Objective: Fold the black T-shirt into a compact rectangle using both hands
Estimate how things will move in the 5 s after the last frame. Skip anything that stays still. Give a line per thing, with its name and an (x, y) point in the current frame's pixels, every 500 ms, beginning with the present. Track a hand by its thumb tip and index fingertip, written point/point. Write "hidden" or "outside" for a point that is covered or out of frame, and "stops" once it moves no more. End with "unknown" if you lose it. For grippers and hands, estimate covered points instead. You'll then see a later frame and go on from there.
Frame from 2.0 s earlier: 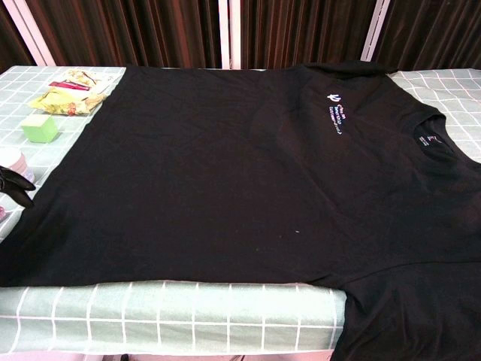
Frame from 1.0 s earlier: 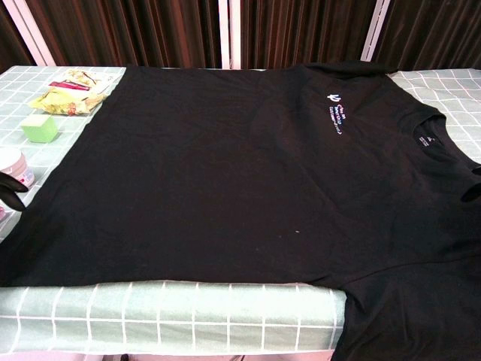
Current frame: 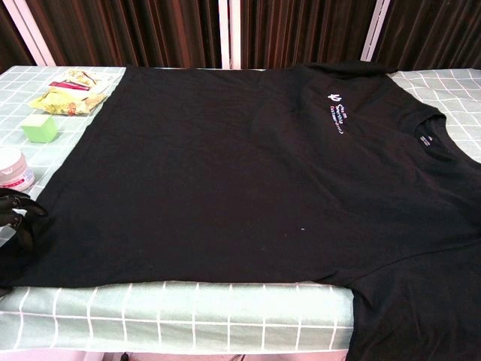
black T-shirt: (266, 191) (266, 191) (268, 189) (274, 183) (275, 194) (263, 205) (255, 186) (265, 156) (270, 156) (275, 163) (275, 167)
left robot hand: (14, 287)/(32, 251) (17, 281)/(32, 250) (23, 257)/(18, 247) (0, 232)/(0, 217) outside outside (18, 103)/(17, 89) (38, 88)/(49, 76) (71, 89)/(76, 77) (92, 103)/(97, 91) (97, 105)/(105, 85)
right robot hand: outside outside outside outside outside outside outside outside outside (479, 107)/(478, 93) (473, 117)/(463, 93)

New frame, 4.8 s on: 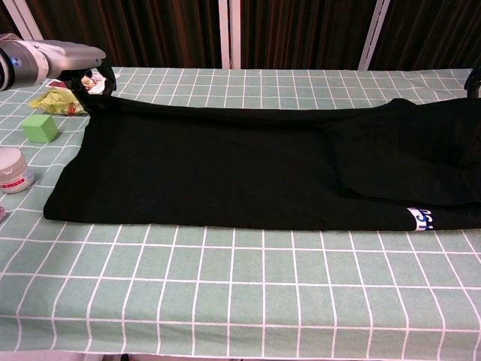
black T-shirt: (275, 166) (274, 168) (273, 169) (273, 169) (273, 169) (273, 169) (273, 169) (274, 169) (274, 175) (269, 201) (263, 223)
left robot hand: (101, 108)/(106, 96) (90, 99)/(104, 69) (59, 122)/(79, 84) (27, 199)/(50, 160) (56, 232)/(73, 194) (77, 223)/(86, 201) (84, 215)/(89, 204) (87, 215)/(90, 205) (81, 220)/(83, 209) (50, 256)/(50, 242) (13, 258)/(30, 213)
right robot hand: (476, 111)/(472, 98) (468, 125)/(449, 86) (462, 134)/(435, 78) outside outside outside outside outside outside outside outside

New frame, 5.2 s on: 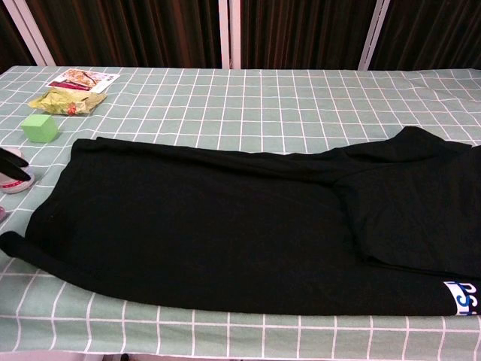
left robot hand: (0, 244)/(30, 179) (0, 218)/(10, 152) (0, 207)/(4, 141) (0, 208)/(11, 143) (0, 212)/(20, 148) (0, 217)/(20, 154) (0, 217)/(13, 153) outside outside outside outside
right robot hand: outside (479, 162)/(479, 117) (479, 164)/(456, 136) (466, 159)/(446, 147) (458, 155)/(444, 145) (460, 155)/(451, 147) (448, 129)/(443, 121) (407, 91)/(402, 83) (422, 86)/(417, 77) (442, 156)/(435, 148) (435, 203)/(428, 193)

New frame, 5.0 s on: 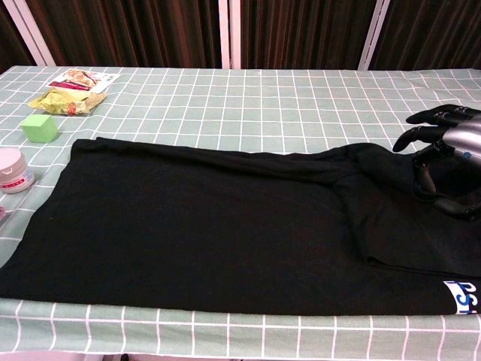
left robot hand: outside outside outside outside outside outside (9, 192)/(44, 147) (33, 189)/(77, 153) (44, 203)/(87, 165) (54, 203)/(98, 171) (62, 206)/(103, 176)
right robot hand: (435, 203)/(428, 193) (458, 212)/(405, 169) (473, 195)/(444, 159) (432, 186)/(407, 170) (372, 191)/(346, 171) (361, 196)/(334, 177) outside outside outside outside outside

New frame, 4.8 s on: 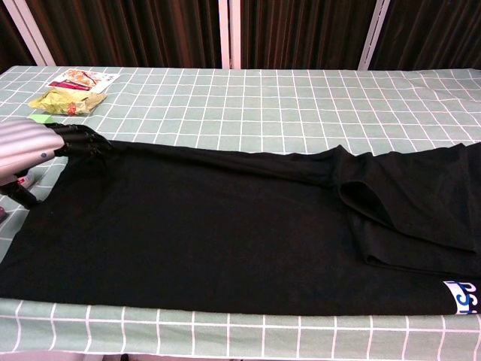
black T-shirt: (255, 231) (254, 230) (254, 230) (253, 227) (235, 215) (194, 196) (179, 187) (215, 190) (272, 209) (293, 208) (292, 209)
left robot hand: (59, 206)/(103, 173) (67, 207)/(102, 181) (72, 204)/(100, 185) (72, 193)/(96, 177) (42, 154)/(61, 138) (0, 109)/(11, 94) outside (175, 107)/(215, 93) (328, 162)/(352, 140) (377, 169)/(395, 147) (389, 186)/(419, 143)

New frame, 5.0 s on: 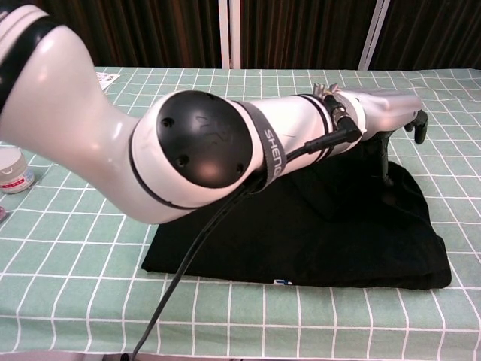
left robot hand: (389, 186)/(419, 143) (230, 160)/(265, 99) (91, 144)/(130, 66) (41, 159)/(80, 74) (35, 169)/(76, 85) (24, 162)/(65, 76) (20, 168)/(63, 81) (10, 159)/(50, 70) (10, 170)/(52, 81) (5, 165)/(46, 77) (0, 162)/(38, 69)
right robot hand: outside outside (423, 190)/(394, 157) (345, 208)/(320, 183) (361, 209)/(333, 186) (369, 165)/(356, 153) (410, 131)/(402, 114) (403, 150)/(374, 103) (377, 213)/(346, 178) (349, 218)/(322, 188) (336, 185)/(326, 175)

